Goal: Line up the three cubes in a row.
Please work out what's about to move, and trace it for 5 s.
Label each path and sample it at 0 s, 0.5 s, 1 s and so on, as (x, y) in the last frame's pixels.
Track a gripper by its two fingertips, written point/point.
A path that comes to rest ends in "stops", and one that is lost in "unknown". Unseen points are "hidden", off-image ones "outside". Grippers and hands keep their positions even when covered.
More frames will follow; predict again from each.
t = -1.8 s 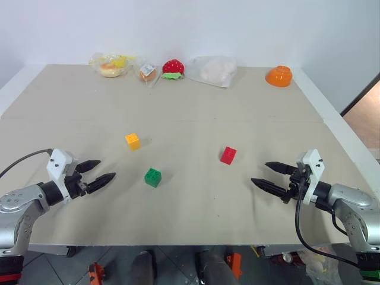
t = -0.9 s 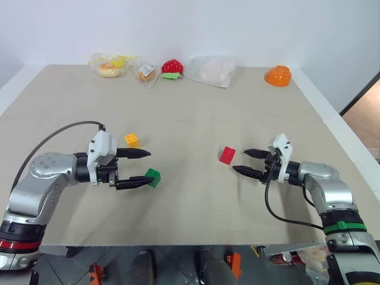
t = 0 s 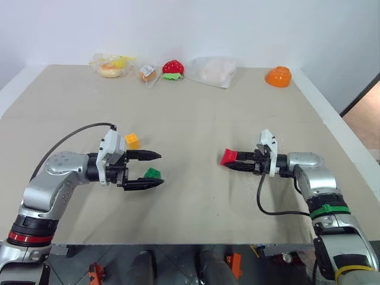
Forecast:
red toy brick: (229, 157) (226, 179) stops
green toy brick: (153, 178) (152, 176) (152, 176) (151, 176) (151, 176) (151, 174) (153, 173) (172, 172) (194, 171) (197, 172) (194, 173)
left gripper: (161, 156)/(164, 180) (159, 159)/(160, 183) (139, 158)/(144, 180) (135, 167)/(142, 188) (142, 171)/(151, 190) (146, 168)/(155, 182) (149, 169)/(157, 178) (168, 167)/(174, 177) (191, 165)/(194, 176) (195, 166)/(197, 178) (193, 166)/(194, 180)
right gripper: (230, 154)/(223, 164) (226, 172)/(222, 186) (234, 153)/(233, 174) (234, 137)/(233, 162) (229, 133)/(227, 160) (227, 136)/(225, 164) (224, 139)/(222, 168) (232, 147)/(229, 175) (242, 156)/(238, 183) (244, 155)/(239, 181) (243, 152)/(237, 178)

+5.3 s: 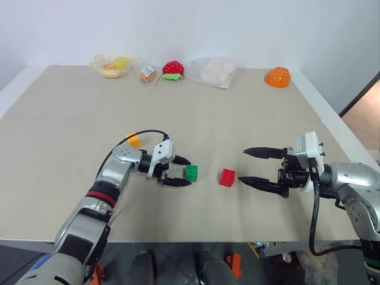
yellow toy brick: (133, 141) (132, 141) (134, 141) (134, 140) (133, 141) (133, 140) (133, 141) (136, 142) (140, 147) (156, 171) (162, 169)
left gripper: (191, 164)/(192, 183) (164, 154)/(170, 174) (127, 145)/(142, 161) (110, 146)/(127, 158) (120, 137)/(135, 150) (125, 136)/(141, 148) (130, 137)/(143, 146) (132, 139)/(143, 146) (137, 143)/(145, 151) (154, 164)/(158, 177) (160, 163)/(165, 175)
right gripper: (242, 151)/(237, 178) (236, 143)/(230, 169) (223, 129)/(215, 155) (219, 132)/(212, 158) (221, 133)/(213, 160) (220, 129)/(212, 156) (219, 127)/(211, 155) (219, 128)/(211, 155) (219, 130)/(211, 156) (220, 134)/(213, 161) (221, 135)/(214, 162)

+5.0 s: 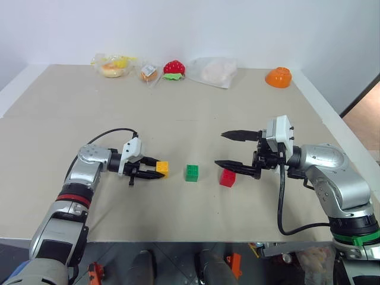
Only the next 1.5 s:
left gripper: (160, 163)/(165, 175) (151, 164)/(152, 185) (119, 164)/(126, 183) (99, 159)/(113, 173)
right gripper: (221, 135)/(214, 162) (221, 133)/(214, 160) (231, 141)/(224, 166) (248, 154)/(239, 175)

